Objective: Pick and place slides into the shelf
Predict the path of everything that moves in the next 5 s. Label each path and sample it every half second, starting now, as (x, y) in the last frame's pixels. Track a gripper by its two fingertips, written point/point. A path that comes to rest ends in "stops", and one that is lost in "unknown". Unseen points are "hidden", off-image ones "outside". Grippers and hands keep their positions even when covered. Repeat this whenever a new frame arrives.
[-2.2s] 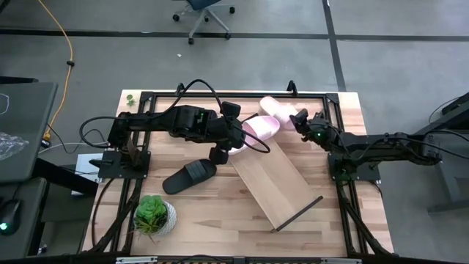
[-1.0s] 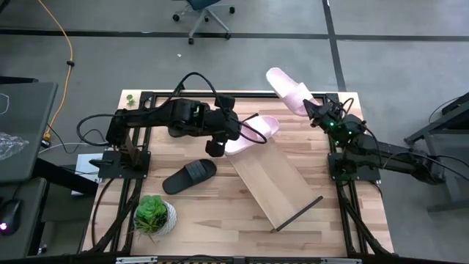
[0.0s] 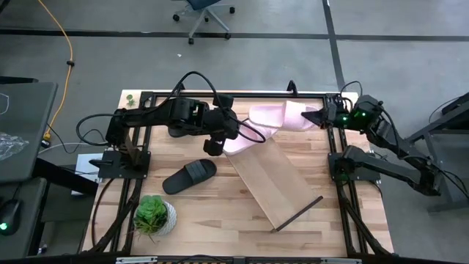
pink slide sandal: (284, 117) (281, 133) (276, 147) (272, 151) (267, 151) stops
robot's right gripper: (302, 114)/(302, 114) (301, 128)/(301, 128) (293, 142)/(293, 142) (286, 143)/(286, 143) (281, 142)/(281, 142) (278, 142)/(278, 142) (277, 140)/(277, 140) (276, 138)/(277, 138) (277, 138)/(278, 138) (278, 136)/(279, 136) (286, 130)/(287, 131)

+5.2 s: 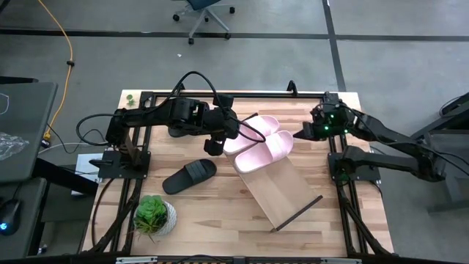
robot's left gripper: (232, 120)/(230, 128) (232, 120)/(230, 128) (231, 120)/(230, 128) (231, 120)/(230, 128) (228, 118)/(227, 126) (206, 96)/(206, 100) (167, 81)/(168, 82) (172, 105)/(172, 105) (180, 120)/(180, 120) (179, 127)/(182, 128) (176, 124)/(181, 125)
robot's right gripper: (293, 137)/(295, 137) (297, 148)/(299, 148) (289, 148)/(291, 148) (287, 147)/(289, 147) (293, 148)/(295, 148) (295, 134)/(297, 134) stops

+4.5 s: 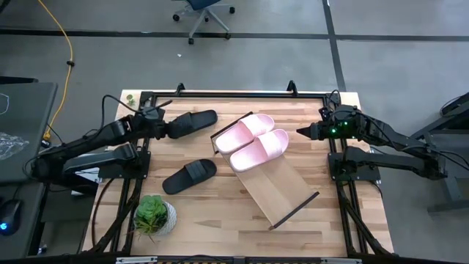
robot's left gripper: (179, 127)/(182, 128) (176, 124)/(181, 125) (174, 119)/(178, 119) (175, 125)/(180, 125) (175, 127)/(181, 127) (178, 127)/(184, 127) (178, 127)/(185, 126) (181, 122)/(187, 122) (181, 122)/(187, 121) (183, 120)/(187, 120) (185, 120)/(185, 120)

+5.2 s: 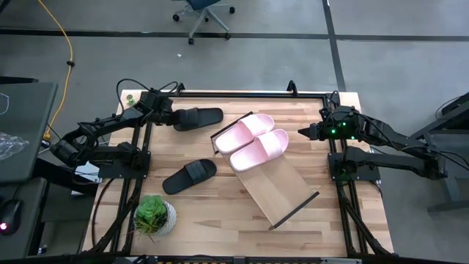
black slide sandal: (198, 119) (198, 120) (201, 120) (202, 120) (202, 119) (202, 118) (202, 117) (203, 113) (204, 104) (200, 90) (193, 81)
robot's left gripper: (185, 120)/(185, 120) (184, 120)/(187, 120) (188, 121)/(191, 121) (189, 122)/(192, 122) (191, 123)/(194, 123) (190, 120)/(192, 119) (190, 119)/(191, 119) (192, 115)/(192, 115) (195, 108)/(195, 108) (189, 96)/(189, 96) (177, 89)/(177, 90)

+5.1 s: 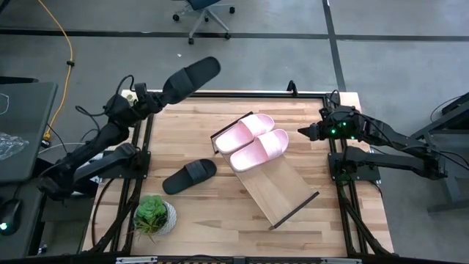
black slide sandal: (191, 80) (211, 94) (231, 108) (244, 116) (252, 120) (257, 124) (257, 126) (261, 127) (273, 131) (282, 136) (279, 150)
robot's left gripper: (178, 90)/(178, 90) (189, 97)/(189, 97) (211, 115)/(211, 115) (233, 123)/(233, 123) (239, 128)/(239, 128) (239, 129)/(239, 129) (239, 133)/(239, 133) (239, 132)/(239, 132) (238, 127)/(240, 131) (233, 110)/(234, 116) (225, 104)/(226, 109)
robot's right gripper: (298, 130)/(300, 130) (295, 128)/(296, 127) (294, 123)/(294, 122) (291, 119)/(289, 117) (293, 117)/(290, 115) (288, 121)/(286, 119) (285, 123)/(282, 121) (284, 121)/(283, 120) (298, 115)/(298, 115) (307, 133)/(307, 133) (308, 148)/(308, 149)

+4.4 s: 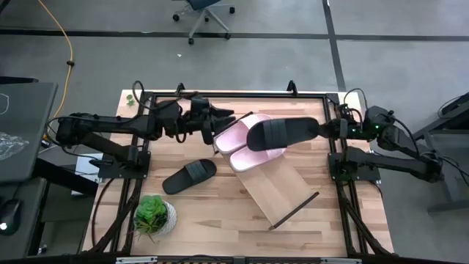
black slide sandal: (282, 133) (280, 147) (277, 161) (276, 170) (276, 172) (274, 174) (271, 176) (269, 175) stops
robot's left gripper: (235, 113)/(236, 118) (226, 104)/(227, 109) (225, 105)/(226, 110) stops
robot's right gripper: (308, 128)/(307, 128) (308, 147)/(308, 147) (306, 151)/(306, 152) (298, 162)/(298, 163) (300, 167)/(301, 167) (298, 168)/(298, 169) (294, 169)/(295, 169) (292, 167)/(293, 168) (290, 164)/(292, 164) (289, 160)/(292, 161) (289, 159)/(294, 159)

